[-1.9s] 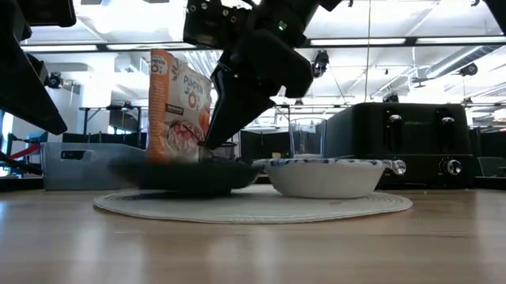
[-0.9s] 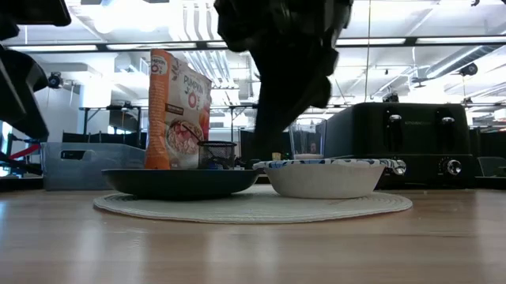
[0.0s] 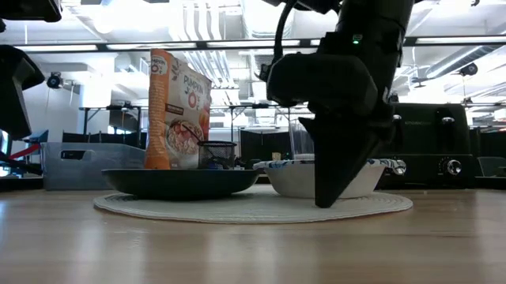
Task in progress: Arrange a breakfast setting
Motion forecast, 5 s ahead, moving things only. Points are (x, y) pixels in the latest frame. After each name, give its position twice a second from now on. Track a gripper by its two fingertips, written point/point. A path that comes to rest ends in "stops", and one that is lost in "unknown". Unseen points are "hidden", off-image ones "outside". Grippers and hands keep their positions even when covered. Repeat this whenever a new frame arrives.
dark green plate: (181, 183) (191, 184) (205, 186) (214, 186) stops
round white woven placemat: (253, 204) (275, 209) (304, 215) (320, 217) stops
white paper bowl with blue-patterned rim: (325, 177) (347, 177) (372, 178) (387, 178) stops
robot's left gripper: (23, 133)/outside (23, 133)/outside (23, 133)/outside (26, 132)/outside (71, 112)/(59, 105) (84, 115)/(75, 110) (72, 86)/(58, 91) (88, 118)/(81, 122) (105, 130)/(107, 133) (107, 150)/(113, 155) (105, 160)/(108, 163)
robot's right gripper: (322, 208)/(322, 208) (369, 224)/(369, 224) (419, 225)/(420, 225) (385, 91)/(385, 91) (313, 49)/(313, 49) (313, 68)/(316, 70) (314, 69)/(318, 73) (323, 83)/(325, 85) (321, 86)/(323, 87) (323, 88)/(324, 89) (325, 90)/(326, 91)

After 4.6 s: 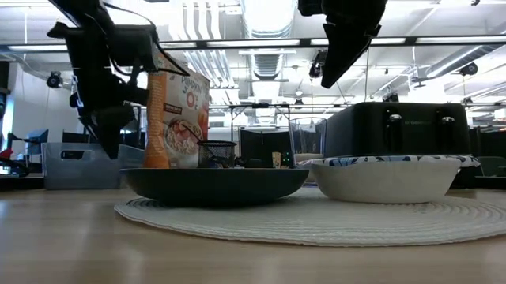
clear plastic bin: (93, 166) (86, 166) (61, 160) (49, 129) (70, 95) (117, 78) (158, 69) (190, 71) (195, 67) (204, 63) (221, 56)
small dark rounded item: (131, 176) (122, 175) (95, 170) (79, 151) (103, 126) (164, 103) (212, 91) (240, 96) (252, 96) (264, 93) (280, 85)
robot's left gripper: (108, 151)/(113, 157) (104, 161)/(106, 163) (93, 157)/(93, 157) (60, 98)/(60, 98) outside (38, 36)/(38, 36) (70, 51)/(70, 51) (94, 52)/(94, 52) (97, 39)/(97, 39) (83, 29)/(83, 29) (101, 15)/(101, 15)
robot's right gripper: (323, 89)/(325, 89) (325, 90)/(326, 91) (325, 90)/(326, 91) (325, 90)/(326, 91) (318, 87)/(315, 86) (305, 51)/(293, 51) outside outside outside outside (312, 8)/(297, 20)

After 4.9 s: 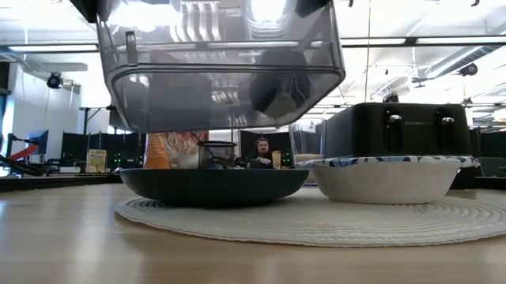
clear plastic bin: (220, 57) (224, 55) (243, 64) (262, 73) (281, 81) (387, 71) (435, 43) (480, 57) hidden hidden hidden
small dark rounded item: (279, 84) (281, 88) (297, 93) (312, 98) (327, 103) (400, 90) (394, 85) hidden hidden hidden hidden
robot's left gripper: (99, 19)/(99, 19) (108, 15)/(108, 15) (127, 16)/(126, 16) (161, 6)/(133, 8) (184, 2)/(152, 10) (187, 5)/(158, 13) (182, 0)/(156, 10) outside/(139, 6) outside outside outside
robot's right gripper: (313, 2)/(298, 15) (310, 21)/(297, 31) (309, 22)/(309, 22) (310, 21)/(310, 21) (344, 36)/(344, 36) outside outside outside outside outside outside

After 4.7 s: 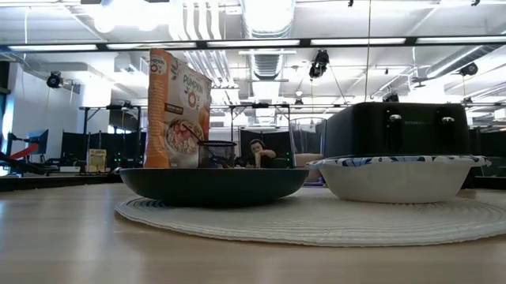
robot's left gripper: outside outside outside/(89, 3) (121, 4)/(86, 10) (126, 5)/(92, 11) (125, 6)/(91, 13) (123, 10)/(89, 16) (125, 13)/(93, 21) (124, 31)/(97, 37) (129, 77)/(108, 84) (143, 81)/(132, 84)
robot's right gripper: outside outside outside outside outside outside outside outside outside (416, 25)/(412, 26) (379, 20)/(378, 22)

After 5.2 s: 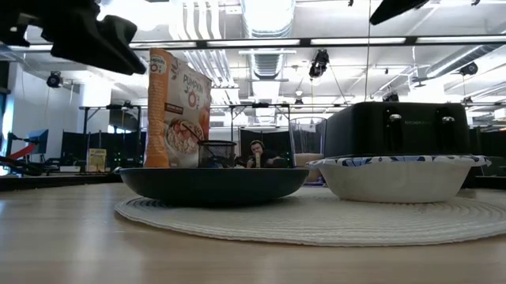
robot's left gripper: (144, 73)/(134, 73) (134, 73)/(129, 73) (138, 67)/(139, 67) (138, 68)/(143, 68) (136, 73)/(148, 74) (135, 83)/(152, 84) (137, 97)/(156, 98) (148, 102)/(169, 100) (144, 103)/(164, 101) (148, 101)/(168, 97) (154, 92)/(173, 87)
robot's right gripper: (372, 22)/(370, 25) (362, 51)/(361, 54) (357, 46)/(357, 49) (355, 41)/(355, 44) (354, 44)/(354, 47) (354, 44)/(354, 47) (354, 44)/(354, 47) (354, 44)/(354, 47) (354, 44)/(354, 47) (350, 40)/(350, 43) (343, 50)/(344, 52)

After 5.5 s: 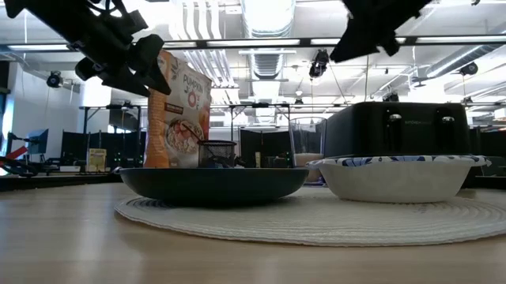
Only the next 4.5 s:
clear glass with milky contents: (308, 151) (308, 151) (308, 152) (307, 152) (306, 152) (307, 153) (308, 153) (303, 145) (296, 128) (296, 132)
robot's right gripper: (330, 61)/(333, 63) (317, 91)/(322, 94) (312, 110)/(313, 111) (312, 125)/(311, 124) (310, 117)/(309, 116) (301, 129)/(302, 127) (305, 138)/(305, 138) (306, 134)/(306, 134) (295, 105)/(295, 105) (296, 101)/(296, 101)

